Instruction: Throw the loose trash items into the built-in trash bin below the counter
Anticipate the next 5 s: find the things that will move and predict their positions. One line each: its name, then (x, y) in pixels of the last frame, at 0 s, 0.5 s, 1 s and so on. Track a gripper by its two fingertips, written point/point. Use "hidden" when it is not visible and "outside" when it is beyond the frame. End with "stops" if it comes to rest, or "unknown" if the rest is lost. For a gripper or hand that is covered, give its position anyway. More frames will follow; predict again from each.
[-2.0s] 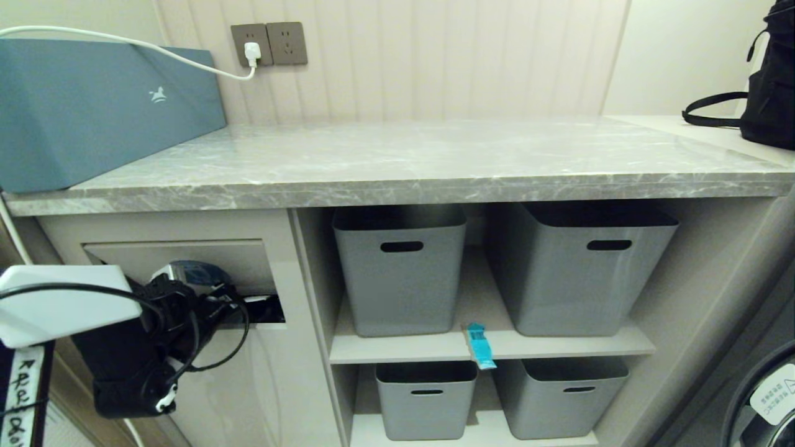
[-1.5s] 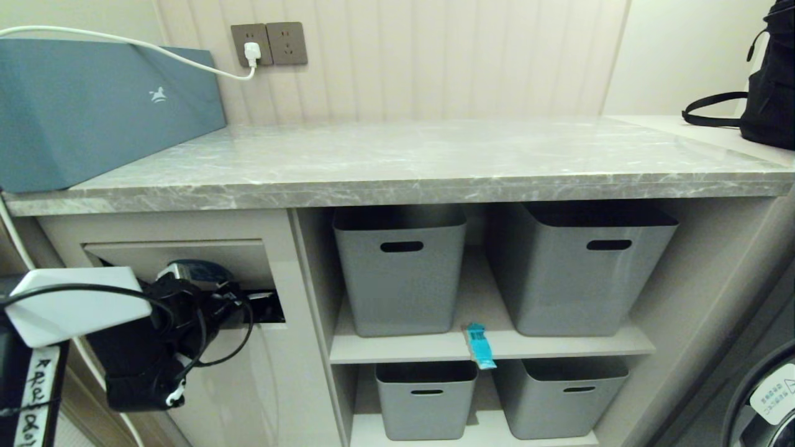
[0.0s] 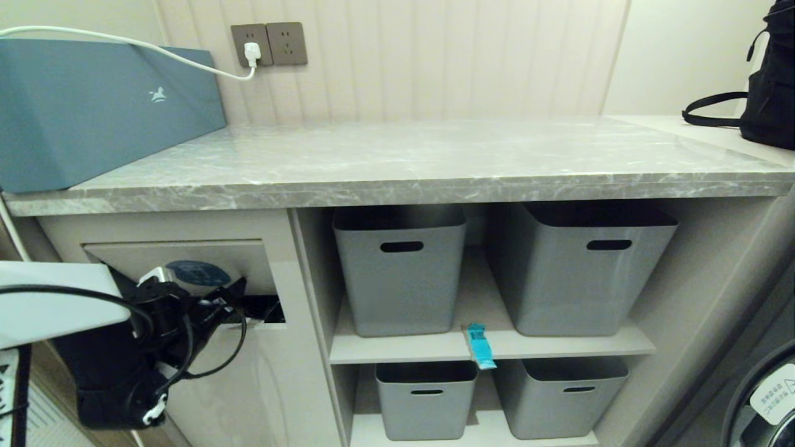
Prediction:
robot's left gripper: (205, 304)/(244, 279) (167, 310)/(212, 277) (84, 297)/(129, 263) (42, 241)/(43, 240) (30, 271)/(31, 270) (95, 310)/(97, 310) (278, 329)/(279, 330) (369, 334)/(392, 343) (419, 310)/(452, 338) (444, 321)/(475, 362) (432, 312)/(463, 354)

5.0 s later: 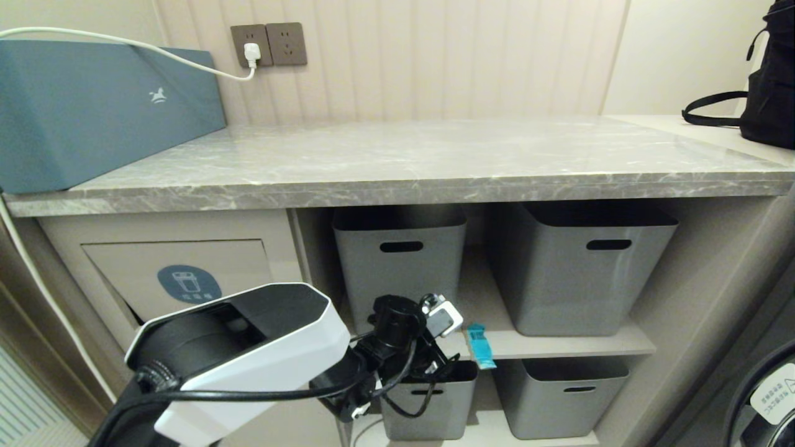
robot's left gripper: (432, 312)/(463, 354) (447, 308)/(470, 358) (468, 308)/(482, 361) (484, 311)/(495, 365) (494, 311)/(501, 364) (489, 319)/(485, 371) (487, 322)/(481, 373) (494, 318)/(488, 369) (491, 324)/(484, 374) (483, 320)/(477, 369) (488, 318)/(483, 367)

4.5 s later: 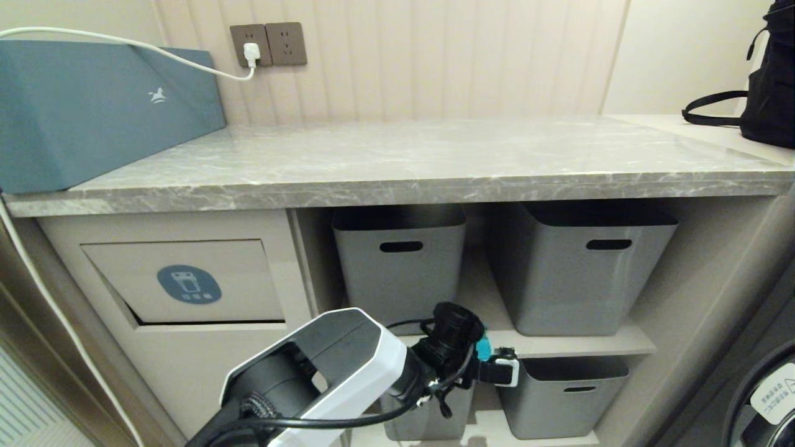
robot's left gripper: (483, 320)/(478, 369) (487, 318)/(482, 367) (492, 320)/(486, 369) (481, 310)/(477, 361) (443, 302)/(444, 363) (326, 264)/(352, 337) (90, 322)/(173, 369) outside outside outside outside

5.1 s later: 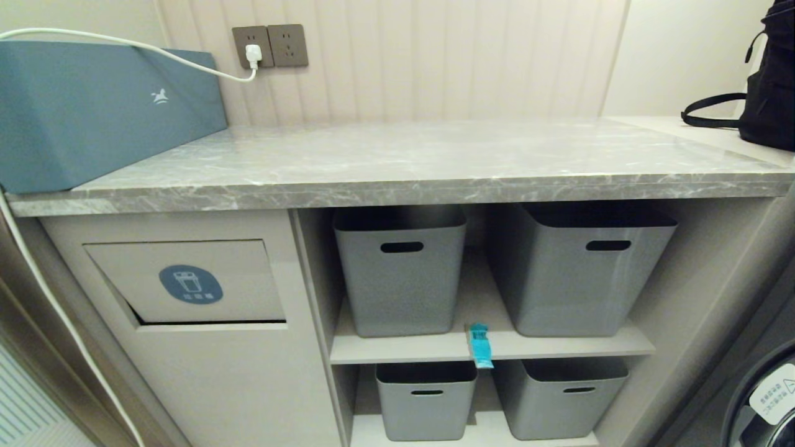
blue snack wrapper: (479, 346) (477, 333) (476, 334) (471, 330) (466, 326) (463, 320) (467, 309) (469, 302) (471, 297) stops
trash bin flap with blue label: (189, 282) (203, 270) (197, 272) (187, 268) (176, 265) (162, 260) (135, 248) (116, 241) (102, 238) (88, 234) (86, 233)
robot's right gripper: outside outside outside outside outside outside outside outside outside outside (547, 265)/(563, 296)

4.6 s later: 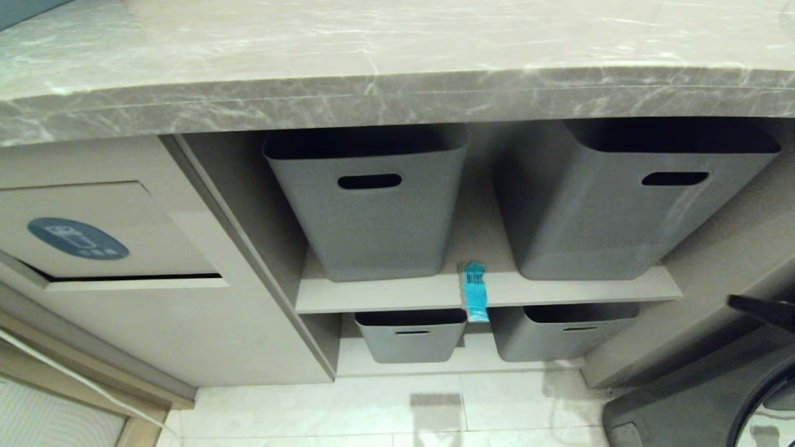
blue snack wrapper: (473, 292) (473, 292) (473, 292) (473, 292) (473, 292) (473, 292) (472, 291) (472, 291) (483, 319) (500, 356) (528, 383)
robot's right gripper: (738, 275)/(742, 276) (537, 272)/(554, 307) (498, 289)/(513, 331) (473, 289)/(491, 329) (479, 277)/(496, 317) (474, 274)/(490, 314) (471, 290)/(477, 303) (473, 299)/(473, 300) (487, 349)/(487, 350) (498, 393)/(500, 393) (547, 410)/(549, 410)

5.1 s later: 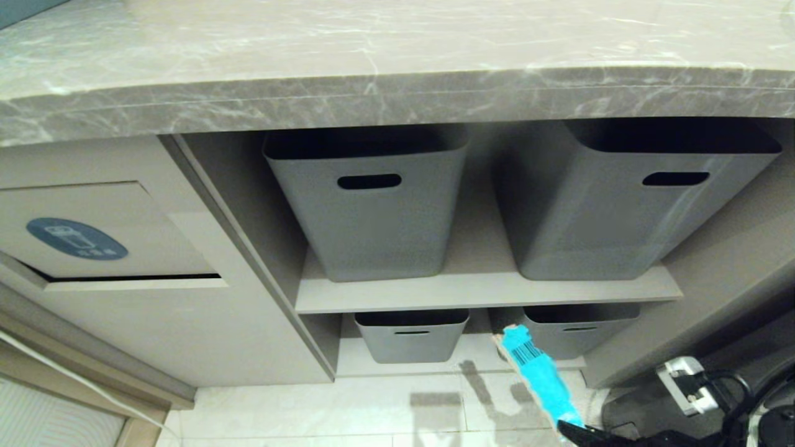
blue snack wrapper: (540, 379) (550, 377) (547, 385) (552, 391) (543, 369) (514, 333) (491, 327) (468, 324) (432, 347) (380, 385) (333, 394)
robot's left gripper: outside outside outside outside outside outside outside (44, 369)/outside (179, 412)/(122, 381) (234, 389)/(217, 369) (250, 384)/(246, 380)
robot's right gripper: (558, 406)/(559, 406) (574, 403)/(575, 403) (570, 411)/(571, 410) (577, 418)/(578, 417) (567, 392)/(568, 392) (536, 353)/(538, 353) (519, 355)/(521, 354) (491, 342)/(493, 341) (471, 367)/(472, 366) (420, 428)/(421, 425) outside

